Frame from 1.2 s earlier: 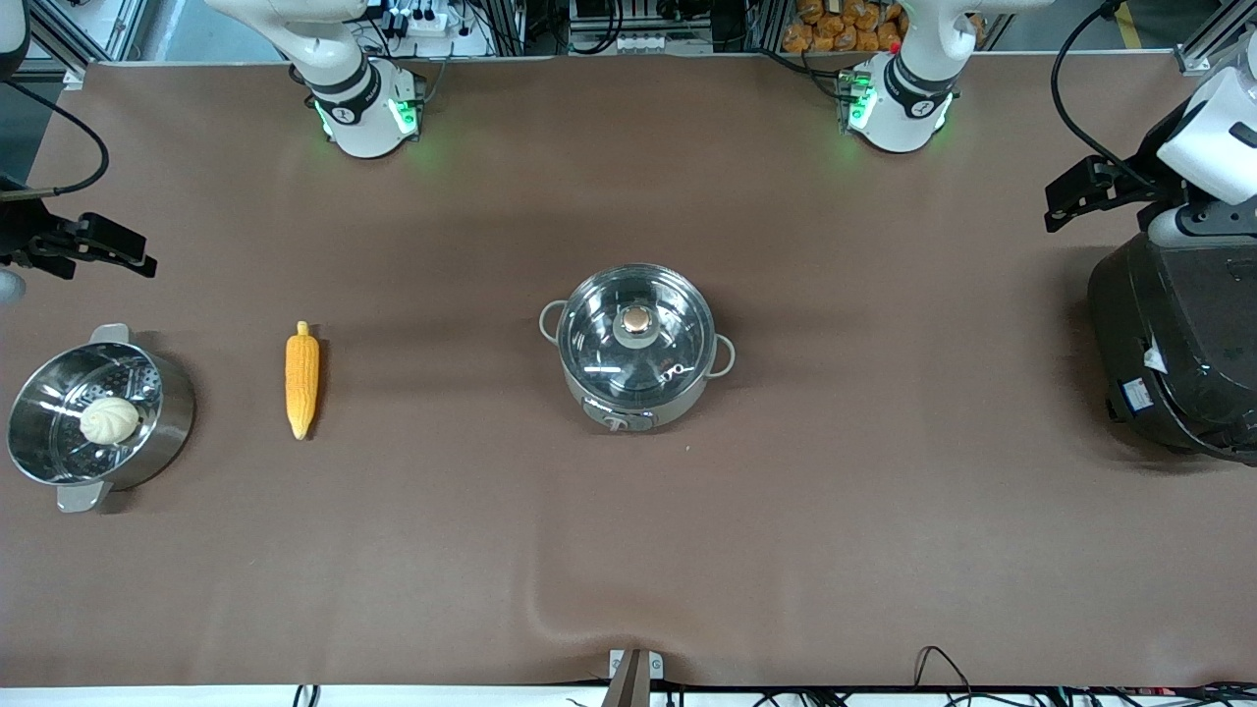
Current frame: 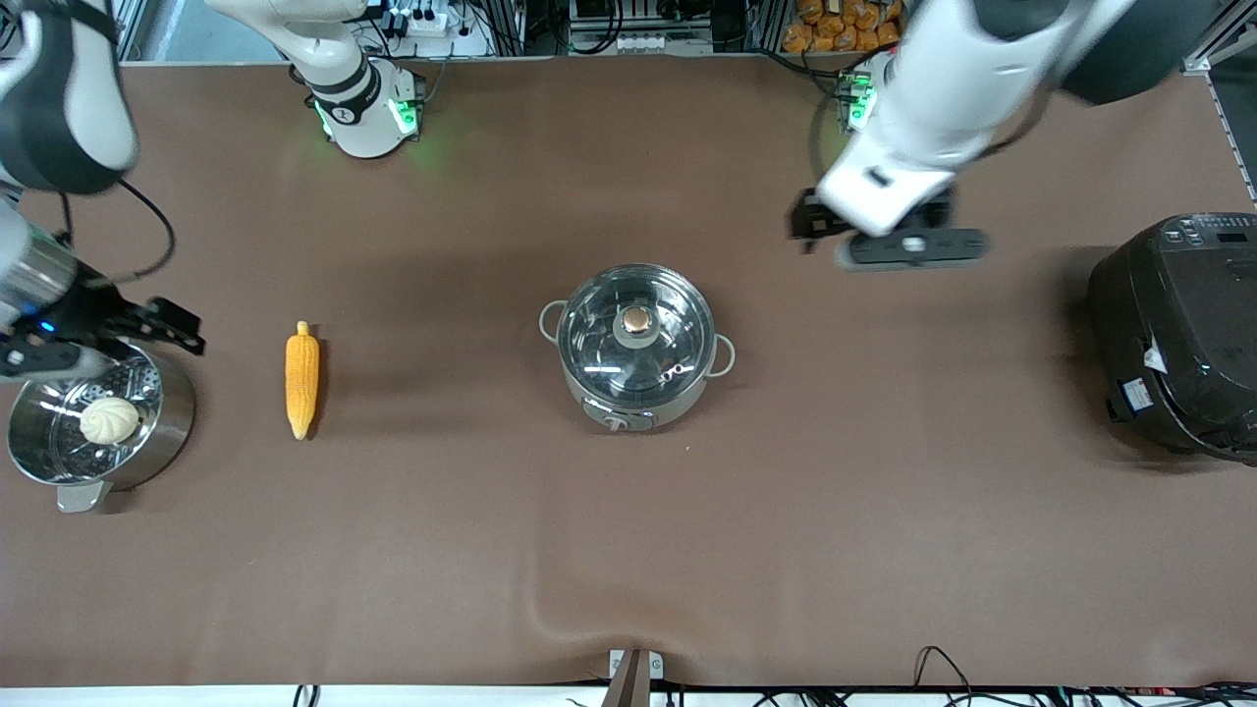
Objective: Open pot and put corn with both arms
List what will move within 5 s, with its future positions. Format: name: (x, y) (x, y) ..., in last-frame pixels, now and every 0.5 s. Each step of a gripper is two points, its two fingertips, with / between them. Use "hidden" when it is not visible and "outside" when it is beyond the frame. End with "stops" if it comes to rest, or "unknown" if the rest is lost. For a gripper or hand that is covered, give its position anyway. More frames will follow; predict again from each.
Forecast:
yellow corn cob: (302, 381) (302, 381) (302, 381) (302, 381) (303, 381) (299, 378) (288, 370) (354, 367) (460, 354) (560, 341) (601, 342)
glass pot lid with knob: (636, 334) (636, 334) (636, 334) (636, 334) (636, 334) (636, 334) (636, 334) (684, 342) (819, 363) (937, 388) (941, 397)
robot's left gripper: (809, 249)/(885, 245) (673, 289)/(738, 273) (624, 313)/(683, 295) (610, 326)/(667, 309) (612, 328)/(664, 311) (616, 330)/(663, 315) (621, 329)/(650, 320) (635, 330)/(664, 319) (833, 353)/(870, 345) (958, 385)/(992, 380) (936, 390)/(966, 387)
robot's right gripper: (130, 354)/(199, 349) (214, 396)/(271, 392) (269, 412)/(320, 407) (276, 401)/(325, 395) (292, 377)/(318, 373) (283, 366)/(300, 363) (276, 366)/(294, 364) (356, 362)/(376, 363) (448, 357)/(467, 360) (565, 324)/(583, 327) (608, 337)/(626, 342)

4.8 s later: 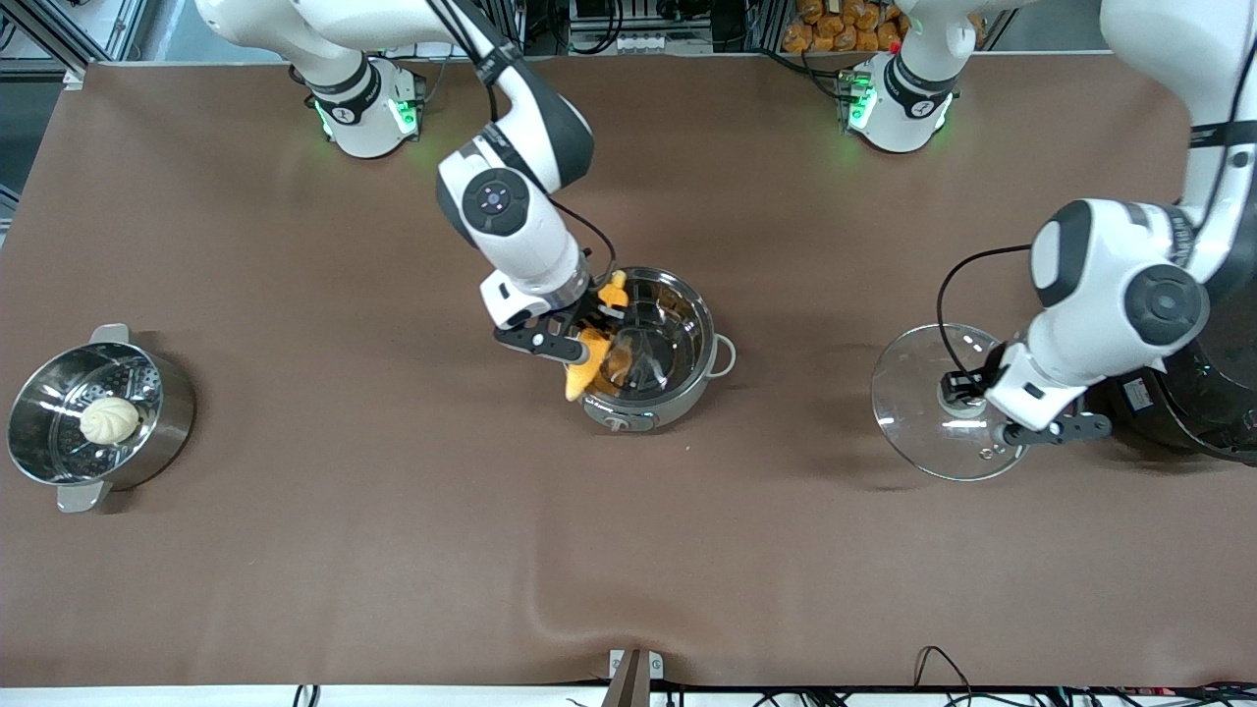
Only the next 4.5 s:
yellow corn cob: (595, 338) (612, 349) (624, 344) stops
glass pot lid with knob: (953, 401) (922, 391) (915, 381) stops
robot's left gripper: (951, 397)/(982, 393) (918, 384)/(947, 382) (915, 376)/(942, 374) (917, 387)/(963, 382) (985, 404)/(1048, 394) (1038, 362)/(1114, 349) (1059, 302)/(1139, 288) (1037, 258)/(1122, 251) (1036, 229)/(1121, 220) (1042, 225)/(1127, 216)
robot's right gripper: (590, 329)/(609, 333) (598, 338)/(631, 346) (498, 336)/(554, 356) (285, 359)/(345, 376) (189, 327)/(252, 337) (141, 312)/(211, 322) (124, 301)/(195, 312) (107, 302)/(177, 314) (88, 302)/(162, 309) (64, 294)/(144, 302)

